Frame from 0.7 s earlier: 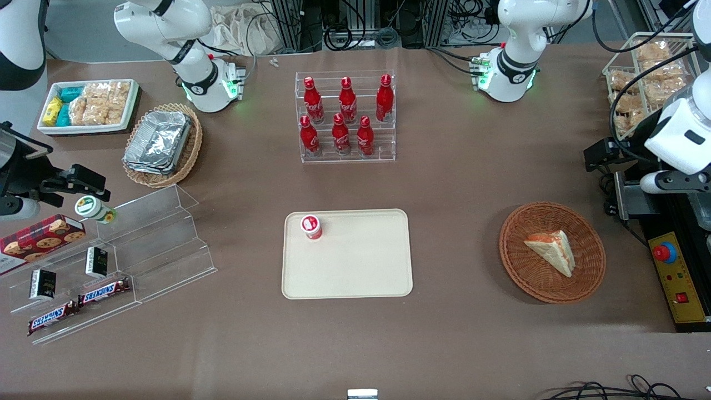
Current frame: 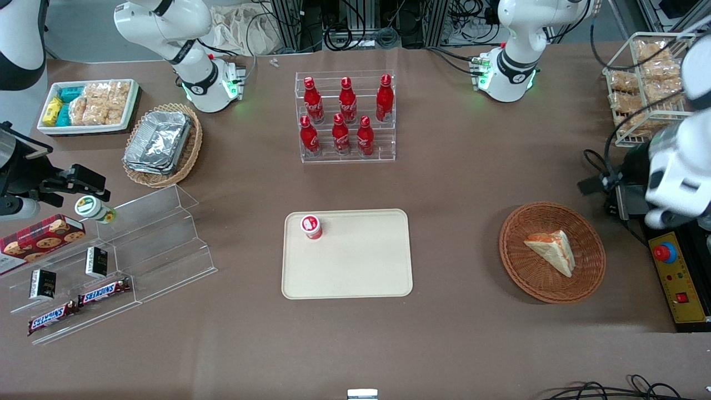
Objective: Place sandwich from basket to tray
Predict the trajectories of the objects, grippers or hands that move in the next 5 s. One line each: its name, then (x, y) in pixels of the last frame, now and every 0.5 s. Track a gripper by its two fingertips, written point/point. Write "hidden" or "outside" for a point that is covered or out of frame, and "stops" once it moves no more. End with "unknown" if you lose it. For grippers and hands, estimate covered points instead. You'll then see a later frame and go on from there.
triangular sandwich: (554, 250) (554, 250) (556, 249) (566, 241) (539, 235) (439, 233) (405, 244) (394, 256) stops
gripper: (581, 192)/(619, 177) (564, 249)/(588, 226) (549, 253)/(566, 231) (551, 253)/(560, 241) (559, 220)/(567, 217) (439, 219)/(447, 219) (392, 235)/(398, 235) (388, 249)/(403, 250) (406, 232)/(442, 231) (507, 214)/(548, 212) (545, 182)/(589, 179)

